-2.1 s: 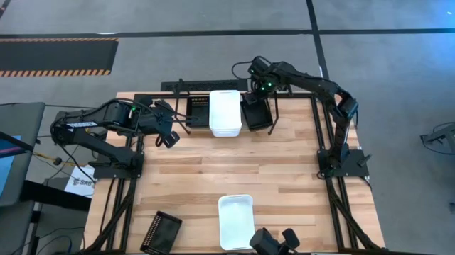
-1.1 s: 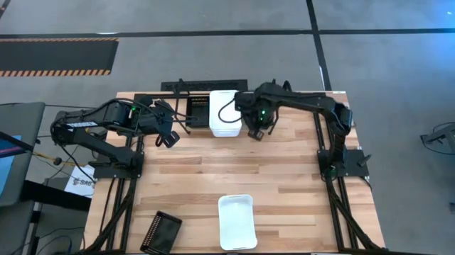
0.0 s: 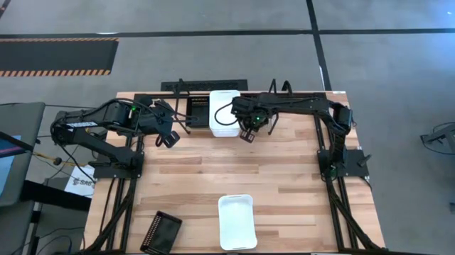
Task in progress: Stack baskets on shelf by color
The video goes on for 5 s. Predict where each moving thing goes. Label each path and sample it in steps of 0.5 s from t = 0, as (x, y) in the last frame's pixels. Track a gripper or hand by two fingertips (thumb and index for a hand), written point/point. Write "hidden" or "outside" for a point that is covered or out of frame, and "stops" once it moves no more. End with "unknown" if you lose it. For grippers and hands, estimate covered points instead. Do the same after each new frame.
white plastic basket: (237, 222) (237, 222) (237, 222) (237, 222) (237, 222) (237, 221) (237, 221) (237, 221) (236, 216) (232, 184) (241, 124)
robot's right gripper: (251, 128)/(252, 128) (251, 128)/(251, 128) (257, 157)/(257, 157) (233, 182)/(233, 181) (235, 192)/(236, 189) (246, 205)/(248, 196) (238, 202)/(240, 193) (238, 200)/(239, 191) (242, 198)/(242, 197) (244, 160)/(244, 160) (254, 96)/(254, 96)

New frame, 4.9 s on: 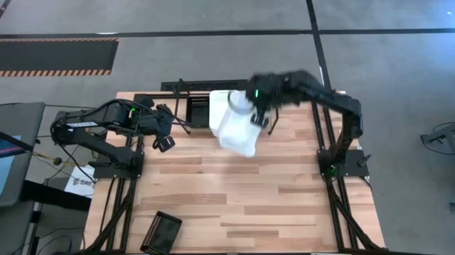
white plastic basket: (241, 127) (239, 111) (231, 102) (232, 102) (226, 96) (227, 101) (229, 104) (232, 105) (233, 105) stops
human hand: outside outside (265, 249)/(251, 237) (265, 246)/(252, 232) (261, 242)/(248, 228) (263, 242)/(250, 228) (265, 243)/(253, 229) stops
robot's right gripper: (255, 106)/(255, 106) (245, 73)/(245, 73) (231, 87)/(231, 87) (228, 84)/(228, 84) (227, 76)/(227, 76) (229, 84)/(229, 84) (232, 86)/(232, 86) stops

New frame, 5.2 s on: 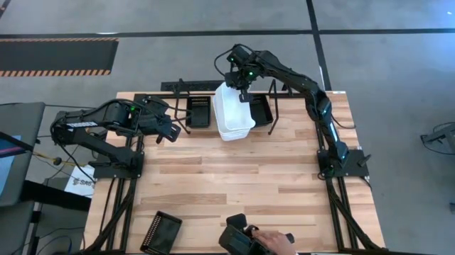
human hand: (264, 246)/(252, 232) (263, 246)/(250, 231) (262, 246)/(251, 231) (260, 247)/(250, 231) (262, 249)/(253, 232) (266, 250)/(257, 234) (270, 251)/(262, 236) (272, 252)/(263, 238) (272, 253)/(263, 240) (277, 254)/(269, 242) (282, 254)/(274, 245)
robot's right gripper: (233, 88)/(233, 88) (231, 93)/(231, 93) (237, 92)/(237, 92) (235, 90)/(235, 89) (233, 86)/(233, 81) (239, 78)/(238, 75) (240, 79)/(240, 79) (241, 85)/(241, 85) (240, 86)/(240, 86) (243, 87)/(243, 87) (242, 90)/(242, 90)

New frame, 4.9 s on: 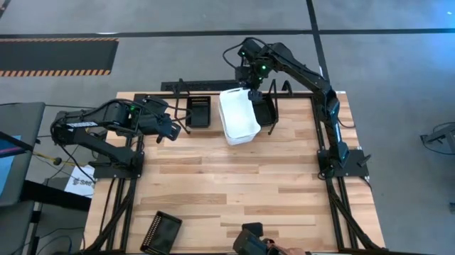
white plastic basket: (240, 113) (240, 115) (239, 115) (238, 115) (238, 115) (236, 114) (231, 111) (230, 107) (229, 103) stops
stack of white baskets: (238, 120) (238, 121) (239, 121) (239, 120) (239, 120) (236, 119) (232, 117) (230, 113) (229, 109) stops
robot's right gripper: (243, 90)/(243, 90) (245, 92)/(245, 92) (237, 88)/(237, 85) (251, 103)/(251, 101) (259, 133)/(259, 132) (254, 144)/(254, 144) (239, 138)/(239, 138) (222, 130)/(222, 130) (221, 120)/(221, 120) (225, 121)/(225, 121) (263, 113)/(263, 113)

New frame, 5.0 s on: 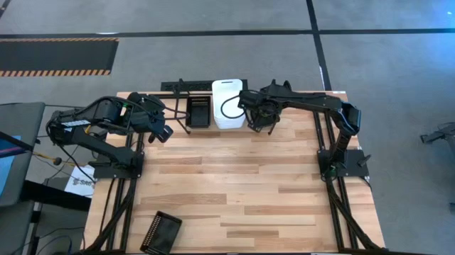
black plastic basket: (262, 110) (262, 110) (260, 111) (258, 112) (256, 112) (256, 112) (256, 112) (256, 112) (252, 111) stops
robot's left gripper: (163, 113)/(163, 113) (163, 113)/(163, 113) (163, 113)/(163, 113) (163, 113)/(163, 113) (163, 113)/(163, 113) (163, 113)/(163, 113) (163, 113)/(163, 113) (163, 113)/(163, 113) (163, 113)/(163, 113) (163, 113)/(163, 113) (166, 136)/(166, 136)
robot's right gripper: (263, 113)/(263, 113) (264, 122)/(264, 122) (256, 122)/(256, 122) (250, 121)/(250, 121) (240, 111)/(240, 111) (295, 98)/(295, 98) (282, 124)/(282, 124) (278, 124)/(278, 124) (263, 122)/(263, 122) (276, 122)/(276, 122) (285, 116)/(285, 116)

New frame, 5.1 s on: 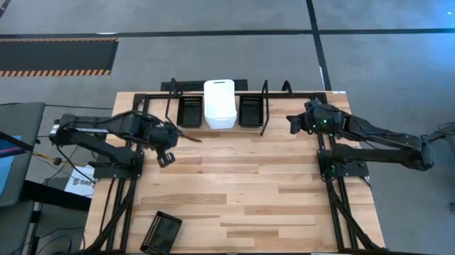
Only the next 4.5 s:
robot's left gripper: (169, 144)/(169, 144) (160, 156)/(160, 156) (154, 156)/(154, 156) (155, 159)/(155, 159) (169, 177)/(168, 181) (178, 204)/(177, 207) (167, 210)/(167, 214) (166, 209)/(164, 217) (164, 207)/(162, 214) (163, 209)/(160, 217)
robot's right gripper: (285, 116)/(285, 116) (285, 118)/(285, 118) (284, 117)/(284, 117) (284, 116)/(284, 116) (283, 116)/(284, 116) (281, 122)/(281, 122) (279, 130)/(279, 130) stops

